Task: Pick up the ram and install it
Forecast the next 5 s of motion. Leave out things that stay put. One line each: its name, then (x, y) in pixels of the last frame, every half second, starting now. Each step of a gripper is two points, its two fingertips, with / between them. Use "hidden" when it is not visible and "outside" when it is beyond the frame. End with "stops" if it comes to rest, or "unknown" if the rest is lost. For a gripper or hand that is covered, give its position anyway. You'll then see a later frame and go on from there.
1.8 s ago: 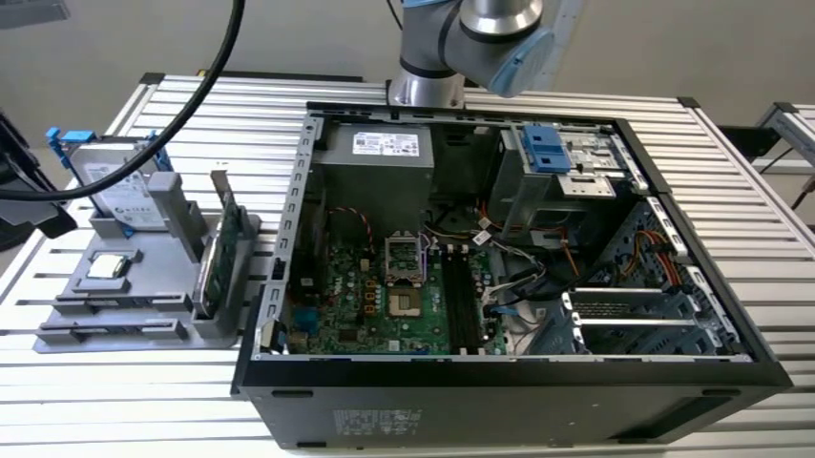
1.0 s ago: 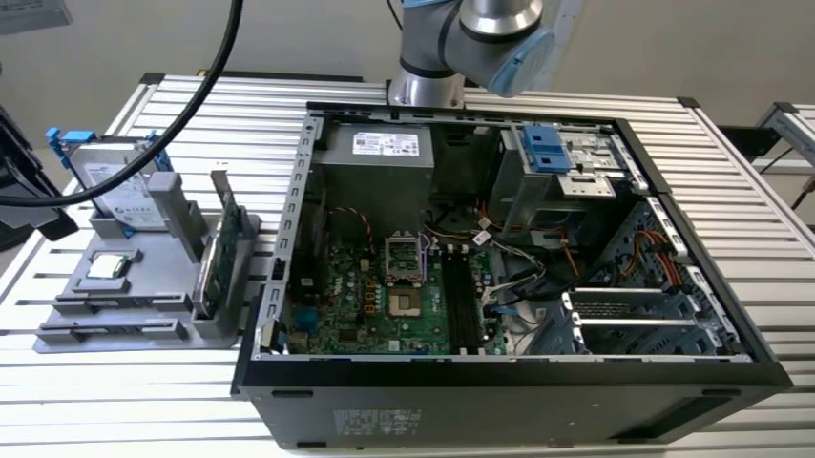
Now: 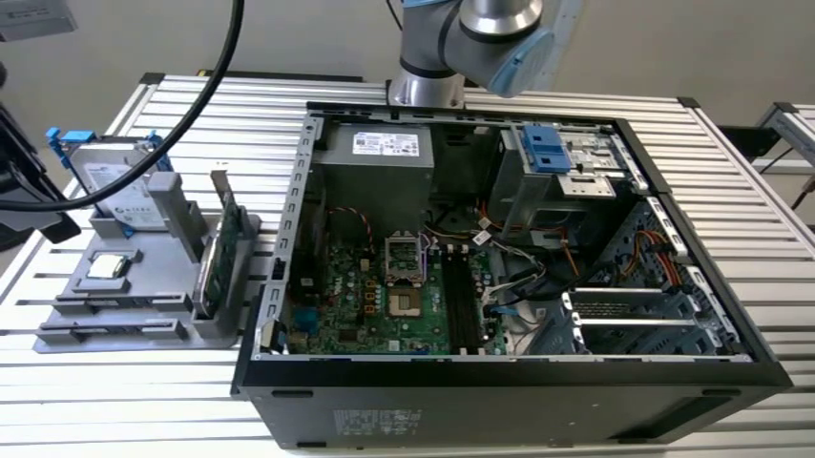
gripper: (68, 247)/(46, 185) (69, 249)/(48, 187) (69, 252)/(50, 188) (68, 254)/(52, 189) (67, 255)/(54, 190) (66, 257)/(57, 191) (66, 259)/(58, 192) (65, 260)/(60, 193) stops

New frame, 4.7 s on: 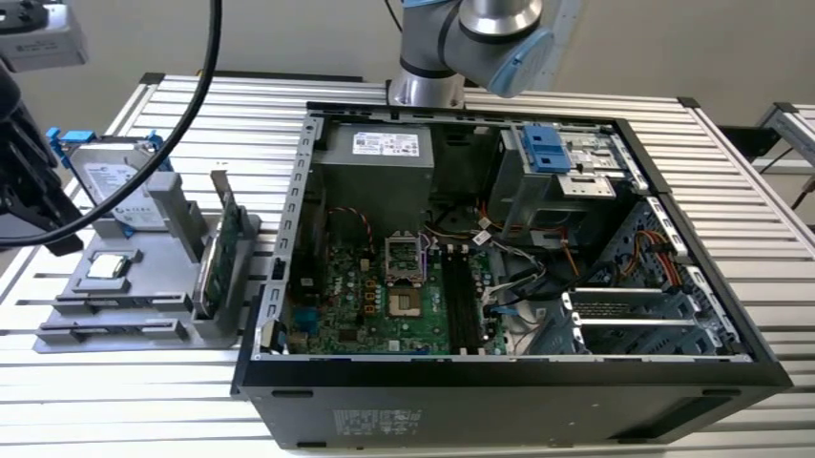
gripper: (64, 264)/(64, 195) (64, 265)/(65, 196) (64, 266)/(66, 197) (63, 268)/(69, 198) (61, 270)/(72, 199) (58, 272)/(74, 199) (55, 274)/(76, 200) (54, 275)/(79, 201) (52, 277)/(81, 202) stops

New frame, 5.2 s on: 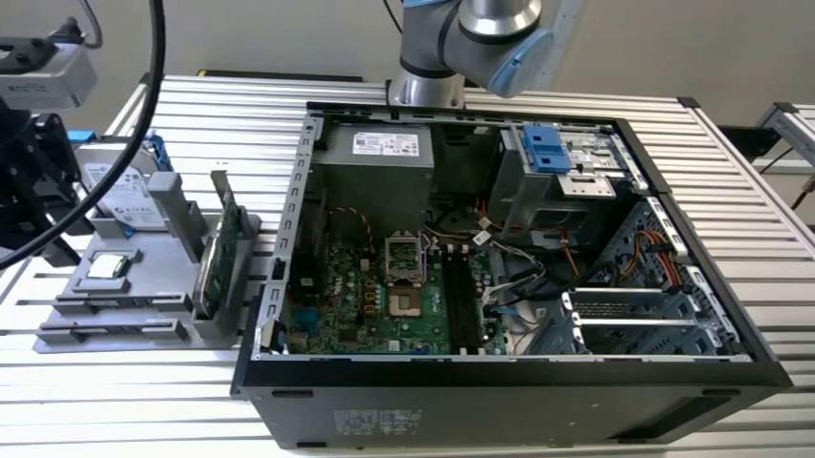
gripper: (50, 280)/(86, 205) (50, 281)/(87, 206) (50, 282)/(89, 207) (48, 283)/(89, 208) (47, 284)/(90, 209) (49, 287)/(91, 212) (51, 290)/(93, 215) (54, 292)/(94, 218) stops

